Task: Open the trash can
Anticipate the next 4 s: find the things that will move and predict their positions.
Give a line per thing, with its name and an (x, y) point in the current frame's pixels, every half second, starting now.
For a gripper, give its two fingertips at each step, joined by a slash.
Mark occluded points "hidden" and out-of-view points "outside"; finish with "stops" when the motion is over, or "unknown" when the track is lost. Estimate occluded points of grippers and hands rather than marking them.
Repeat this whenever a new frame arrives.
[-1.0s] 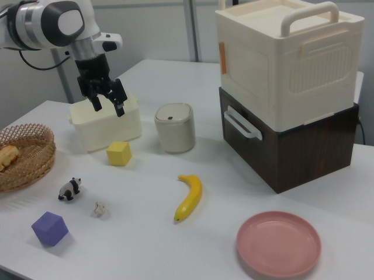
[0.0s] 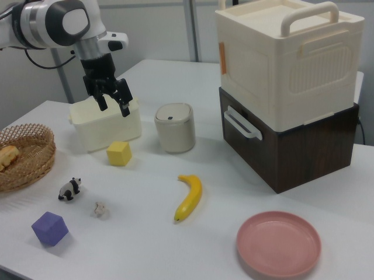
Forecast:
gripper: (127, 115)/(107, 110) (126, 121)/(106, 116) (119, 123)/(109, 120) (124, 101)/(123, 101) (149, 82)/(149, 82) (167, 88)/(166, 88) (173, 102)/(172, 102) (173, 115)/(172, 115) (169, 100)/(169, 100)

